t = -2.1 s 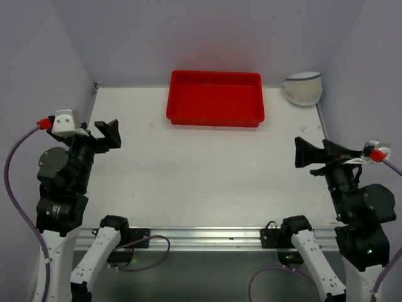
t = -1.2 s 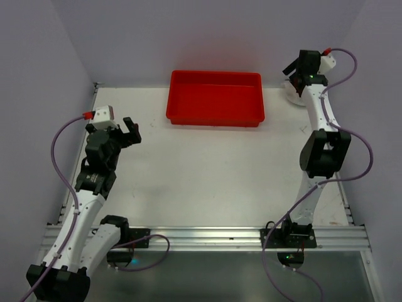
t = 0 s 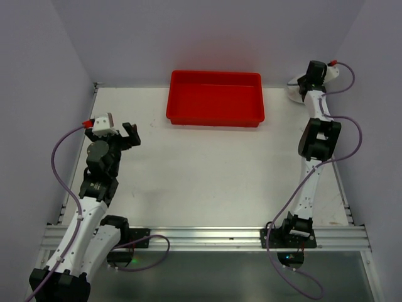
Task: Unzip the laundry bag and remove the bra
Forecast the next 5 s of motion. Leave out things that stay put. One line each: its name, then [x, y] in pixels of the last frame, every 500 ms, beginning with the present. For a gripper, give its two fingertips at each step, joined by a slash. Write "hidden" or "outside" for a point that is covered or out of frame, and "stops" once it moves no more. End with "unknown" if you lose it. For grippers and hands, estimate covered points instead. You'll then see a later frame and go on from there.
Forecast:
white mesh laundry bag: [305, 88] [285, 87] [243, 114] [194, 168] [194, 175] [201, 174] [200, 171] [200, 169] [199, 170] [196, 167] [194, 164]
robot's left gripper: [111, 128]/[134, 124] [118, 127]/[142, 126] [133, 132]/[154, 133] [143, 151]/[161, 152] [162, 177]/[176, 176] [177, 176]/[187, 173] [186, 171]/[195, 168] [179, 162]/[193, 158] [186, 179]/[193, 177] [195, 167]/[195, 167] [192, 165]/[192, 165]
robot's right gripper: [304, 82]/[304, 82] [294, 83]/[295, 83] [221, 135]/[221, 135] [195, 172]/[196, 172] [213, 164]/[218, 164] [214, 166]/[218, 167] [211, 167]/[216, 168] [214, 170]/[218, 171] [213, 169]/[217, 171] [216, 161]/[226, 162] [198, 178]/[201, 177]

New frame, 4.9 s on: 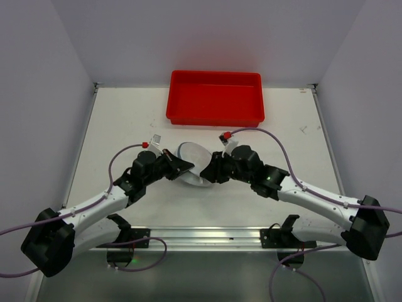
white mesh laundry bag: [194, 164] [193, 163] [193, 163] [191, 163] [185, 155] [184, 154] [187, 153] [189, 151] [190, 151] [194, 157] [198, 163]
robot's left gripper: [193, 165]/[193, 165] [191, 163]/[191, 163] [191, 163]/[191, 163] [188, 163]/[188, 163] [179, 155]/[179, 155] [181, 156]/[181, 156] [184, 154]/[184, 154] [186, 153]/[186, 153] [186, 153]/[186, 153] [188, 155]/[188, 155] [183, 152]/[195, 154]
robot's right gripper: [201, 173]/[205, 172] [197, 181]/[201, 180] [196, 182]/[199, 181] [201, 179]/[201, 179] [215, 180]/[216, 180] [198, 175]/[203, 172] [195, 175]/[201, 171] [195, 175]/[201, 170] [198, 173]/[199, 171] [209, 171]/[209, 171] [205, 181]/[205, 181]

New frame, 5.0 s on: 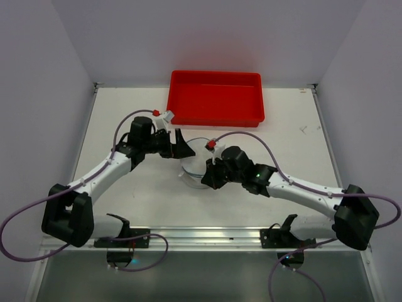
white mesh laundry bag: [199, 163] [172, 167] [183, 163] [184, 159] [183, 158] [189, 159] [204, 161] [204, 161] [199, 159] [196, 159] [191, 163]
robot's left gripper: [182, 152]/[195, 153] [160, 163]/[175, 157] [170, 162]/[184, 155] [152, 157]/[168, 148] [174, 171]/[182, 164] [177, 162]/[177, 162] [171, 147]/[186, 146] [176, 164]/[188, 158] [188, 158]/[188, 158] [173, 145]/[185, 145] [165, 158]/[179, 152]
robot's right gripper: [202, 181]/[202, 181] [184, 179]/[184, 179] [188, 175]/[188, 175] [186, 172]/[186, 172] [183, 171]/[183, 171] [204, 171]/[204, 171] [200, 177]/[200, 177] [186, 169]/[186, 169] [197, 173]/[197, 173] [199, 178]/[199, 178] [175, 167]/[176, 167]

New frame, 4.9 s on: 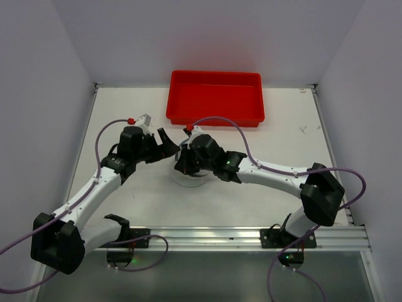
white mesh laundry bag: [191, 163] [192, 164] [197, 161] [195, 154] [197, 164] [200, 170] [200, 172] [199, 168] [201, 165] [210, 168] [214, 173]
robot's left gripper: [164, 153]/[179, 148] [180, 156]/[180, 156] [183, 149]/[183, 149] [177, 141]/[177, 141] [173, 152]/[173, 152] [178, 164]/[184, 164] [175, 166]/[185, 164] [182, 161]/[192, 160] [188, 159]/[193, 158] [192, 159]/[192, 159] [190, 157]/[190, 157]
robot's right gripper: [176, 167]/[176, 167] [179, 170]/[180, 170] [202, 180]/[202, 180] [209, 168]/[209, 168] [213, 169]/[225, 165] [186, 165]/[207, 158] [197, 171]/[207, 169] [204, 167]/[204, 167] [212, 166]/[212, 166] [238, 173]/[240, 173] [226, 166]/[244, 167]

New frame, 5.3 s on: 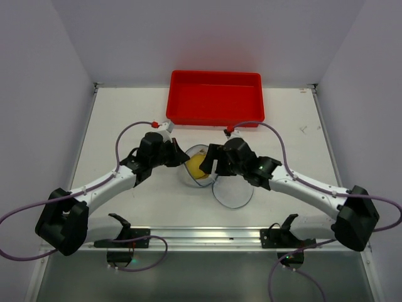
white mesh laundry bag: [214, 176] [214, 176] [213, 174] [211, 178] [209, 180] stops
yellow bra: [200, 165] [199, 165] [199, 164] [194, 167] [213, 118] [232, 81] [238, 98] [236, 103] stops
robot's left gripper: [189, 157]/[189, 157] [189, 157]/[189, 157] [188, 160]/[188, 160] [178, 159]/[178, 159] [177, 160]/[177, 160] [177, 163]/[177, 163] stops
robot's right gripper: [201, 167]/[217, 168] [190, 170]/[205, 173] [196, 167]/[199, 169] [199, 164]/[199, 164] [197, 127]/[197, 126] [234, 72]/[234, 72] [237, 88]/[237, 88] [226, 107]/[240, 113] [190, 147]/[206, 140] [187, 178]/[203, 169] [192, 176]/[193, 175]

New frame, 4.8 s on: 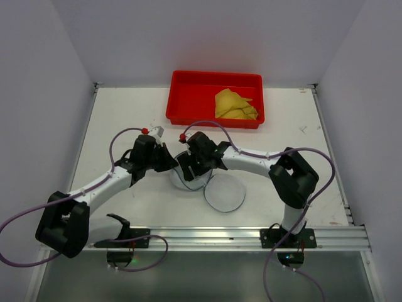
white mesh laundry bag: [208, 181] [207, 182] [204, 186] [204, 188] [204, 187] [204, 186] [204, 184] [203, 178] [205, 170] [194, 162] [182, 166]
white bra: [191, 171] [190, 165] [187, 132] [191, 75] [193, 97] stops
robot's left gripper: [177, 163]/[177, 163] [176, 162]/[176, 162] [176, 163]/[176, 163] [175, 172]/[175, 172] [176, 170]/[176, 170] [176, 167]/[176, 167] [176, 164]/[176, 164] [177, 159]/[177, 159] [177, 162]/[177, 162] [184, 168]/[184, 168] [181, 175]/[181, 175]
robot's right gripper: [186, 178]/[199, 170] [197, 176]/[197, 175] [197, 129]/[197, 129] [196, 69]/[196, 69] [196, 100]/[205, 100] [212, 95]/[232, 95] [232, 194]/[251, 198] [228, 199]/[237, 201] [239, 181]/[239, 181] [216, 158]/[216, 158] [184, 160]/[184, 160]

